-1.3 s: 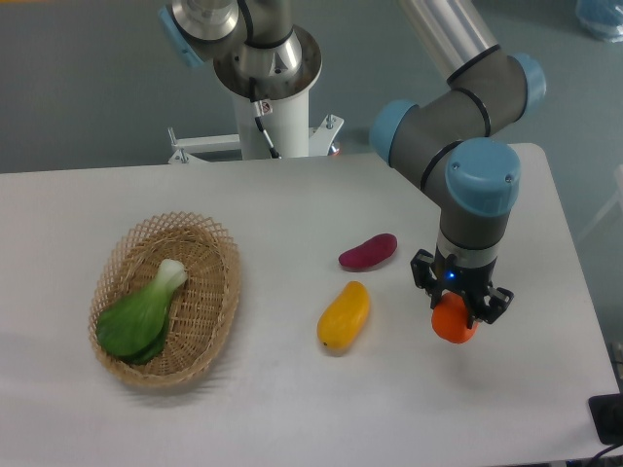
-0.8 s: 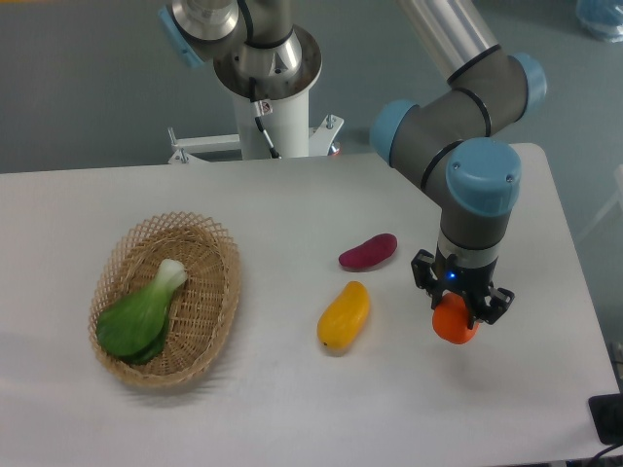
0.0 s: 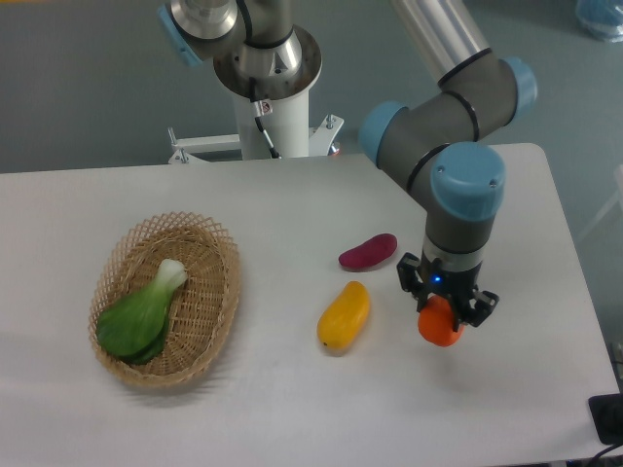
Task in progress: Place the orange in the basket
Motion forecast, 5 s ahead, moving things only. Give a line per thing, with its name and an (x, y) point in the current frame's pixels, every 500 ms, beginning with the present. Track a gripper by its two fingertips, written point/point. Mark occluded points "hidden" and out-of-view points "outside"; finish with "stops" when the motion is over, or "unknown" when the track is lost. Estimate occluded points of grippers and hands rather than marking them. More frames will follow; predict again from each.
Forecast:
orange: (440, 324) (402, 333) (334, 342) (274, 347) (225, 346) (200, 341) (194, 334) (187, 327) stops
gripper: (457, 324)/(425, 308) (417, 334)/(387, 317) (348, 350)/(320, 332) (286, 350)/(261, 331) (225, 352)/(204, 330) (203, 346)/(182, 325) (193, 347)/(169, 324) (197, 344)/(162, 310) (309, 335)/(261, 310) (427, 328)/(374, 305) (502, 305)/(448, 279)

